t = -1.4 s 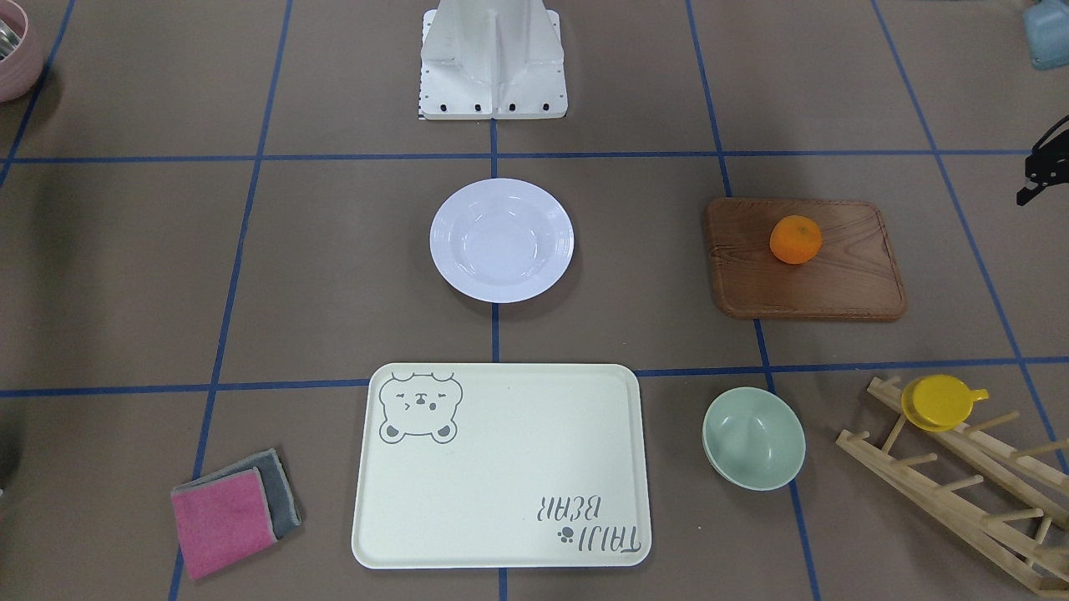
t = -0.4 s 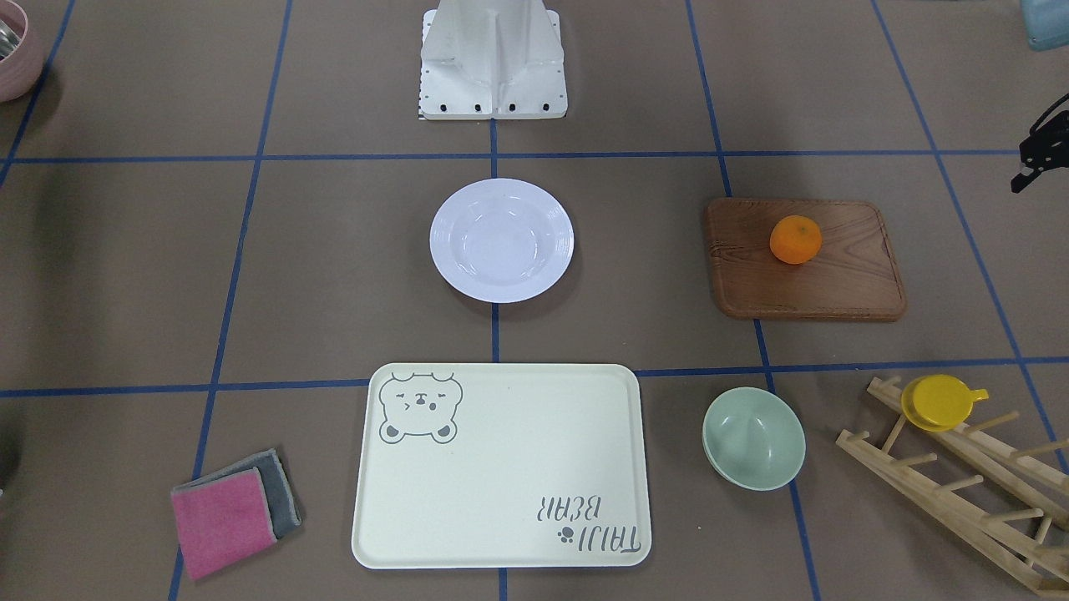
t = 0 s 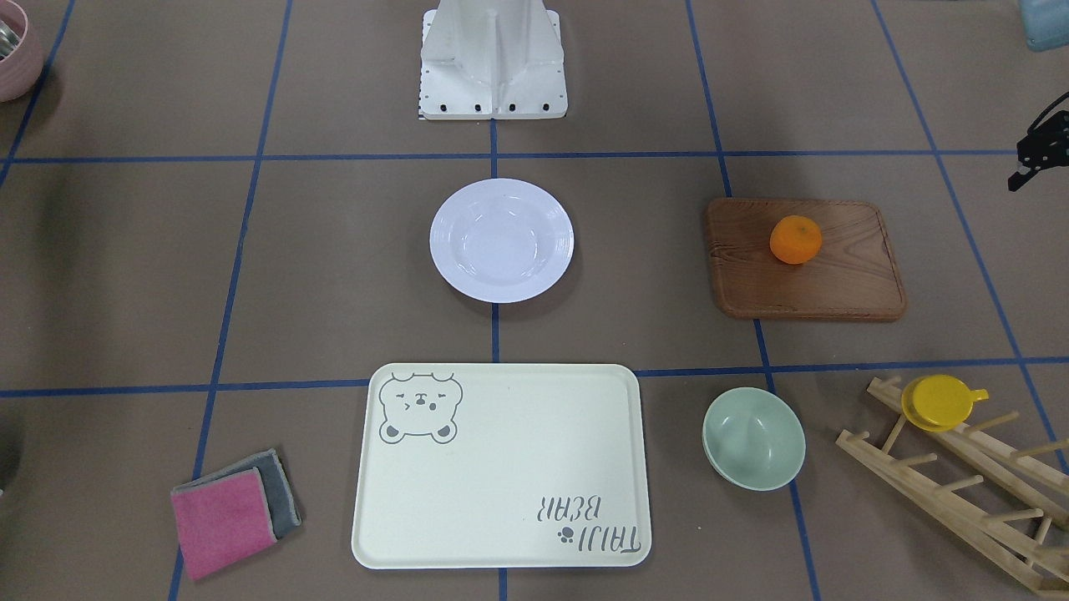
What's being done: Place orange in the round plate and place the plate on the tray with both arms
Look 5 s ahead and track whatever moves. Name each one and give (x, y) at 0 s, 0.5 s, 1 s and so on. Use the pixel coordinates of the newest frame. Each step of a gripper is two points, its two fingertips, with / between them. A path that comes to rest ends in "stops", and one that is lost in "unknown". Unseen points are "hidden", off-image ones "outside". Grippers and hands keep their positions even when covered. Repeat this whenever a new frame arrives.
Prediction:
orange: (795, 239) (795, 239) (795, 239) (795, 239) (793, 240) (792, 240) (669, 231) (544, 223) (528, 227) (512, 232) (501, 235)
robot's left gripper: outside/(1019, 181) (1007, 213)/(942, 194) (861, 233)/(802, 219) (836, 236)/(779, 222) (829, 249)/(775, 236) (808, 244)/(765, 233) (686, 224)/(641, 216) (569, 241)/(525, 238) (538, 249)/(496, 245) (534, 254)/(487, 249) (563, 251)/(507, 242)
robot's right gripper: outside outside outside (0, 289)/outside (1, 289)/outside (4, 290)/outside (13, 290)/outside (27, 292)/outside (33, 293)/outside (35, 294)/outside (68, 296)/(3, 335)

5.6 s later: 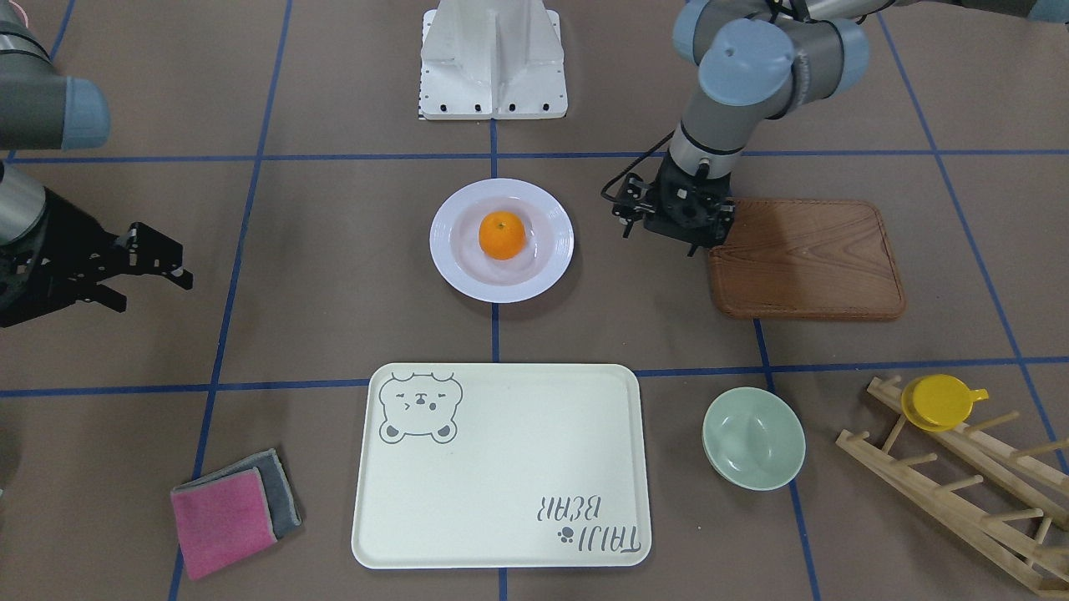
orange: (501, 235) (501, 235) (501, 235) (501, 235) (501, 235) (502, 237) (506, 244) (511, 264) (518, 299) (528, 467) (520, 462)
white round plate: (501, 240) (501, 240) (501, 240) (501, 240) (501, 240) (501, 240) (503, 240) (506, 252) (509, 279) (528, 445) (527, 449)
robot's left gripper: (687, 257)/(629, 242) (813, 268)/(751, 245) (941, 278)/(877, 249) (956, 280)/(891, 250) (956, 279)/(891, 249) (956, 279)/(891, 249) (958, 279)/(892, 248) (957, 278)/(891, 247) (956, 265)/(889, 235) (960, 242)/(894, 213) (961, 241)/(895, 212)
robot's right gripper: (201, 307)/(143, 329) (309, 293)/(268, 302) (403, 243)/(383, 252) (425, 206)/(416, 220) (435, 216)/(427, 228) (451, 227)/(442, 237) (456, 237)/(454, 238) (455, 246)/(455, 246) (465, 339)/(464, 339) (483, 420)/(483, 419) (475, 400)/(470, 396)

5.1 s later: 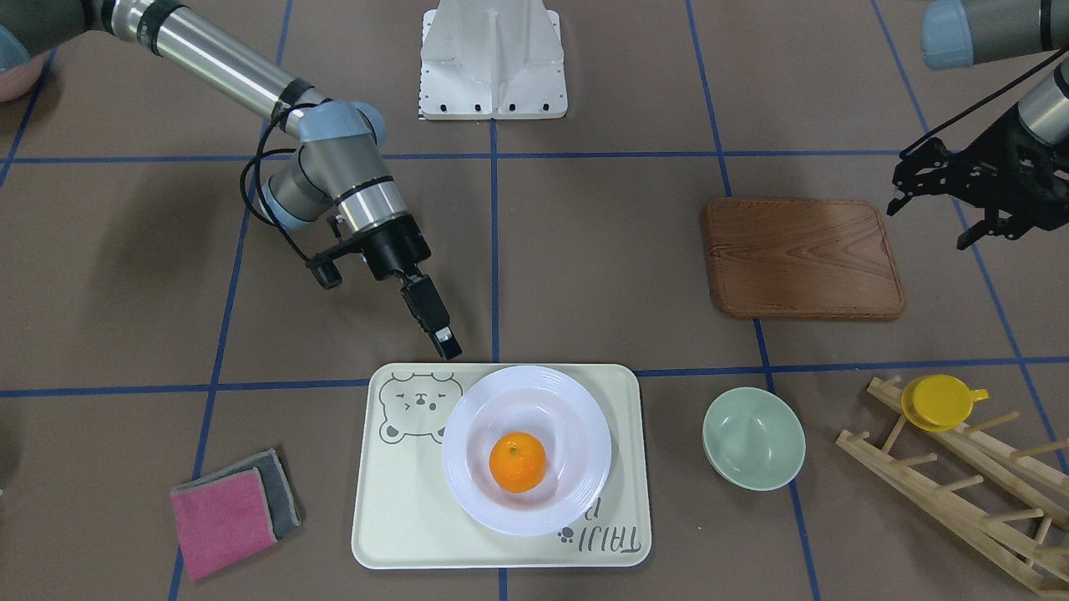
robot's left gripper: (962, 241)/(895, 212) (965, 242)/(898, 213) (970, 242)/(902, 213) (972, 239)/(904, 210) (982, 229)/(913, 201) (997, 219)/(928, 191) (1035, 209)/(966, 180) outside/(1034, 165) outside/(1044, 158) outside/(1041, 157) outside/(1052, 160)
robot's right gripper: (462, 372)/(457, 369) (370, 279)/(367, 283) (229, 273)/(209, 288) (48, 299)/(9, 325) (7, 313)/outside outside outside outside outside stops

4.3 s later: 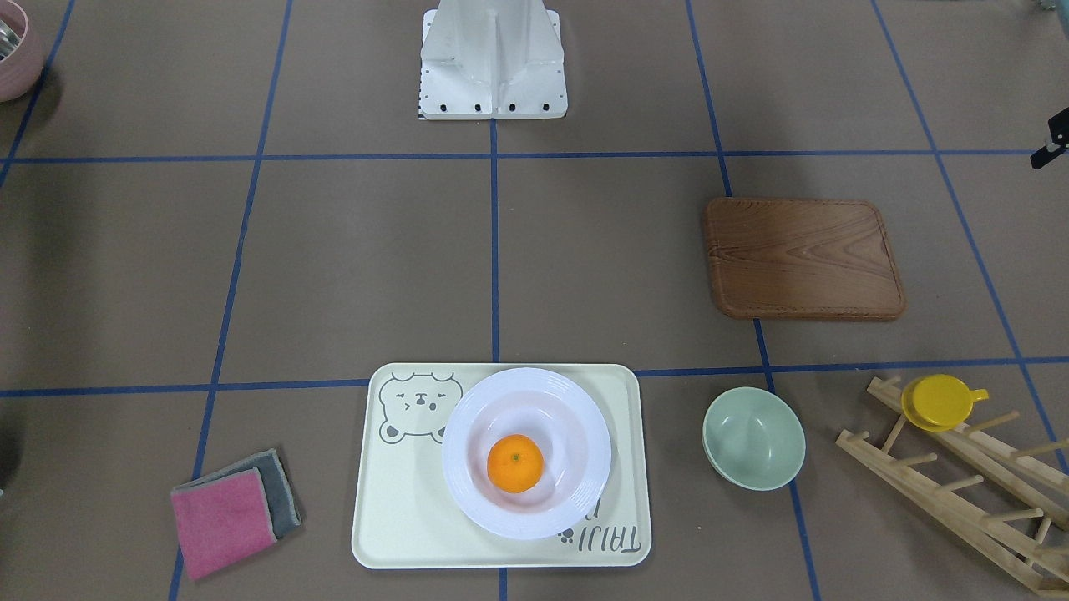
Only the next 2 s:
robot's left gripper: outside/(1042, 158) outside/(1043, 157) outside/(1058, 171) outside/(1062, 179) outside/(1064, 183)

